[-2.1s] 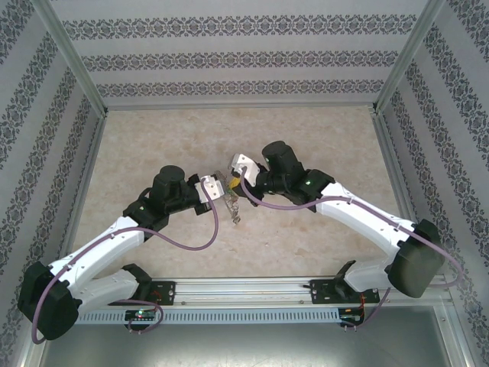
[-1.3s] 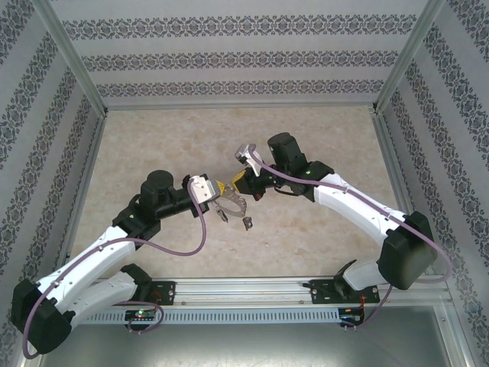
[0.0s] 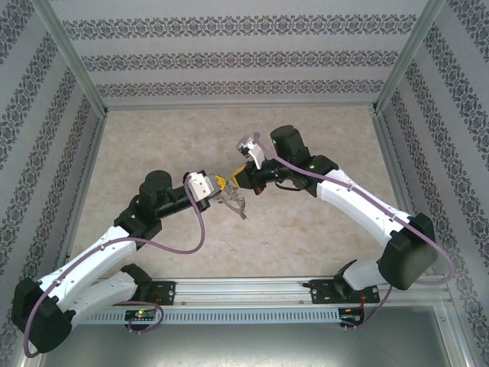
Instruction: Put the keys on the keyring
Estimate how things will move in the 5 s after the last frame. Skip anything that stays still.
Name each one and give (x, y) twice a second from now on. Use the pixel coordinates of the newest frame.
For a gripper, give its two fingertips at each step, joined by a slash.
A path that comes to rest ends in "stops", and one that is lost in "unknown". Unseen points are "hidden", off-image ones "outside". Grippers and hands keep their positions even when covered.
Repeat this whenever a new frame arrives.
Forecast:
metal keyring with small rings: (231, 197) (224, 195) (208, 206) (194, 218) (189, 221) (188, 220) (187, 220) (201, 214) (218, 208) (226, 204) (228, 202)
key with green tag: hidden (231, 223) (229, 223) (228, 222) (228, 222) (228, 222) (230, 223) (235, 208) (235, 201) (233, 200) hidden
second key with green tag: hidden (219, 187) (205, 199) (189, 209) hidden hidden hidden (205, 200) (218, 198) hidden hidden
key with black tag: (219, 200) hidden hidden hidden hidden hidden hidden (199, 212) hidden hidden (226, 209)
robot's left gripper: (225, 182)/(225, 182) (223, 182)/(223, 182) (205, 196)/(205, 197) (183, 209)/(183, 209) (182, 209)/(183, 209) (181, 208)/(181, 208) (181, 208)/(182, 209) (192, 202)/(192, 202) (213, 194)/(213, 194) (226, 192)/(226, 193) (227, 191)/(228, 192)
robot's right gripper: (232, 179)/(232, 179) (247, 175)/(251, 172) (254, 193)/(259, 192) (226, 222)/(233, 219) (224, 216)/(230, 214) (224, 216)/(228, 215) (227, 217)/(227, 217) (234, 203)/(234, 203) (240, 199)/(240, 199) (232, 197)/(232, 197) (231, 196)/(231, 196)

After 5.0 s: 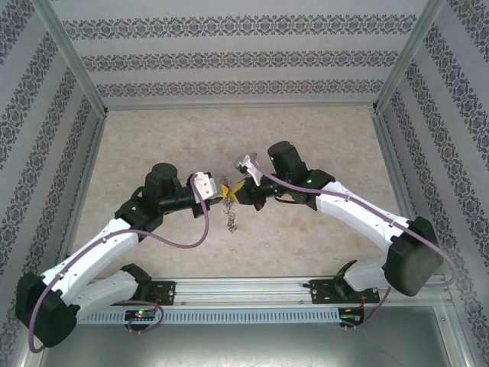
metal keyring with small rings: (228, 202) (232, 204) (232, 204) (232, 204) (233, 203) (235, 202) (236, 200) stops
key with black tag: (226, 209) (225, 205) (225, 205) (225, 204) (228, 206) (231, 208) (233, 206) (234, 205) stops
robot's left gripper: (227, 191)/(228, 192) (229, 189)/(229, 189) (230, 188)/(230, 188) (230, 188)/(230, 189) (231, 189)/(231, 189) (232, 190)/(232, 190) (233, 189)/(233, 189) (234, 185)/(234, 186) stops
robot's right gripper: (231, 196)/(231, 196) (236, 192)/(237, 191) (237, 192)/(237, 191) (241, 198)/(241, 198) (238, 197)/(238, 196) (237, 193)/(237, 193) (238, 193)/(238, 193) (239, 191)/(240, 190) (249, 187)/(250, 181) (247, 189)/(249, 180) (244, 190)/(244, 181)

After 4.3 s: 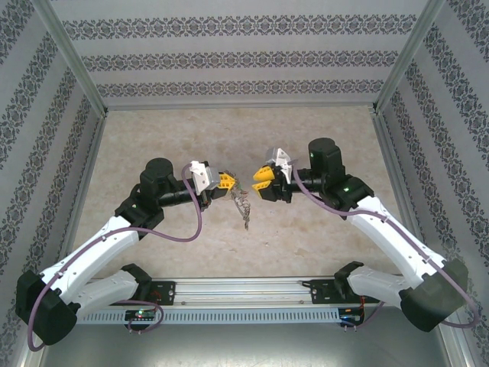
metal keyring with small rings: (238, 196) (239, 198) (239, 199) (240, 200) (242, 202) (244, 200) (250, 195) (260, 198) (264, 196) (264, 192) (262, 189)
key with green tag: (239, 194) (241, 195) (242, 195) (244, 196) (246, 196) (250, 196) (257, 195) (263, 198) (264, 199) (263, 196) (260, 193)
key with black tag: (238, 203) (237, 205) (237, 207) (236, 209) (238, 210) (238, 208) hidden (272, 207) stops
key with red tag: hidden hidden hidden hidden hidden hidden hidden (258, 204) (256, 199) (254, 190) (252, 183)
robot's left gripper: (235, 182)/(235, 183) (237, 184)/(237, 185) (238, 185)/(238, 186) (239, 188)/(239, 188) (240, 189)/(240, 189) (225, 172)/(235, 191) (223, 167)/(238, 186) (235, 181)/(247, 198) (246, 186)/(257, 201) (246, 182)/(257, 193) (237, 175)/(250, 184)
robot's right gripper: (252, 188)/(254, 179) (244, 188)/(246, 179) (242, 189)/(243, 181) (242, 192)/(242, 184) (242, 191)/(242, 191) (248, 190)/(248, 190) (259, 183)/(259, 183) (266, 189)/(266, 189) (264, 189)/(264, 189) (263, 186)/(263, 186) (260, 184)/(261, 184)

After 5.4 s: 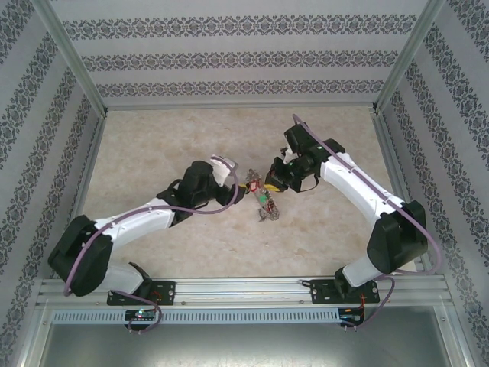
metal keyring with small rings: (262, 195) (266, 196) (270, 195) (270, 193) (268, 197) (270, 204) (270, 204) (271, 204) (271, 204) (268, 202) (266, 202)
key with black tag: (263, 214) (270, 215) (278, 211) (276, 213) (268, 219) stops
key with red tag: (253, 186) (258, 186) (260, 191) (261, 192) (259, 190) (264, 193) (263, 194) (262, 193) (261, 193) hidden hidden
robot's left gripper: (228, 175)/(244, 186) (245, 181)/(255, 190) (256, 191)/(261, 197) (251, 187)/(256, 193) (250, 191)/(255, 194) (250, 186)/(257, 191) (260, 201)/(265, 204) (267, 202)/(267, 202) (264, 202)/(264, 202) (259, 198)/(260, 198) (256, 197)/(256, 197)
robot's right gripper: (266, 187)/(266, 187) (268, 187)/(268, 187) (269, 188)/(270, 188) (274, 187)/(274, 188) (271, 192)/(271, 192) (272, 196)/(272, 197) (272, 197)/(272, 197) (271, 196)/(271, 196) (270, 196)/(270, 196) (268, 195)/(268, 195) (266, 194)/(266, 195)

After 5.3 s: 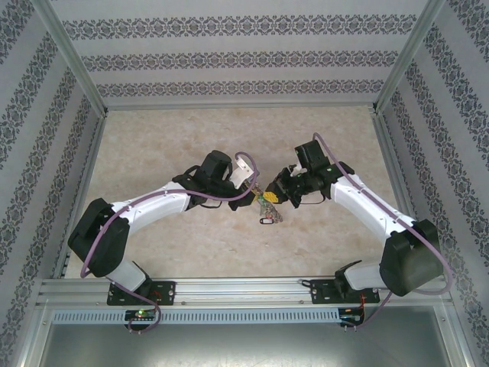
metal keyring with small rings: (264, 202) (258, 200) (254, 203) (255, 203) (254, 203) (254, 206) (254, 207) (254, 205) (254, 200) (254, 195) (258, 190)
key with green tag: (261, 199) (256, 200) (251, 198) (250, 198) (249, 199) (249, 200) (249, 200) (249, 200) (250, 196) (250, 193) (254, 188)
second key with green tag: (261, 200) hidden hidden hidden hidden hidden hidden hidden hidden (251, 194) (254, 190)
key with black tag: (267, 220) (262, 219) (256, 223) (256, 223) (256, 223) (254, 223) (253, 223) (253, 223) (254, 222) (255, 220) (265, 212)
robot's left gripper: (255, 196)/(255, 197) (243, 197)/(244, 197) (246, 197)/(246, 198) (246, 197)/(246, 197) (245, 195)/(245, 196) (243, 194)/(243, 194) (243, 194)/(243, 194) (243, 194)/(243, 194) (243, 191)/(243, 191) (245, 189)/(245, 189) (249, 183)/(249, 183)
robot's right gripper: (265, 196)/(265, 196) (266, 199)/(267, 199) (274, 181)/(276, 181) (265, 182)/(268, 175) (262, 195)/(260, 184) (254, 194)/(251, 182) (251, 197)/(249, 190) (249, 193)/(249, 192) (251, 189)/(251, 189) (253, 185)/(253, 184) (253, 179)/(253, 179)

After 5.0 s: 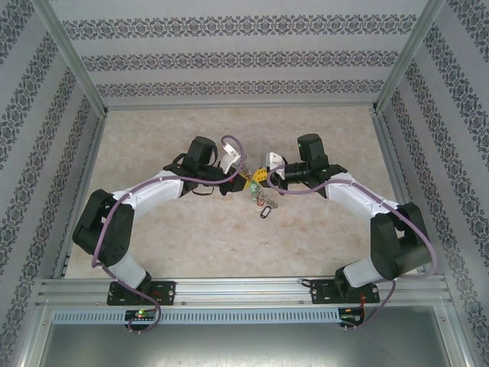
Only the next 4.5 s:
metal keyring with small rings: (258, 190) (249, 193) (244, 193) (244, 192) (244, 199) (244, 205) (245, 202) (246, 200) (241, 206) (238, 207)
key with green tag: (254, 188) (247, 190) (242, 190) (242, 193) (242, 198) (242, 201) (242, 200) (242, 199) (238, 204) (237, 207)
second key with green tag: (254, 190) hidden hidden (242, 195) (242, 199) hidden hidden (242, 200) (238, 206) (238, 209)
key with black tag: (265, 212) (251, 215) (245, 215) (250, 216) (250, 224) (247, 235) (250, 228) (254, 221) (250, 234) (249, 237)
robot's left gripper: (249, 183)/(249, 183) (241, 181)/(244, 184) (230, 175)/(235, 182) (240, 180)/(242, 187) (240, 182)/(242, 188) (239, 187)/(240, 192) (242, 188)/(243, 193) (242, 190)/(242, 190) (239, 197)/(239, 197) (238, 200)/(238, 200)
robot's right gripper: (253, 179)/(253, 179) (248, 177)/(248, 177) (247, 177)/(247, 176) (243, 181)/(243, 180) (243, 185)/(243, 184) (244, 190)/(244, 190) (244, 188)/(244, 188) (244, 188)/(244, 188) (249, 198)/(248, 190) (244, 202)/(242, 194)

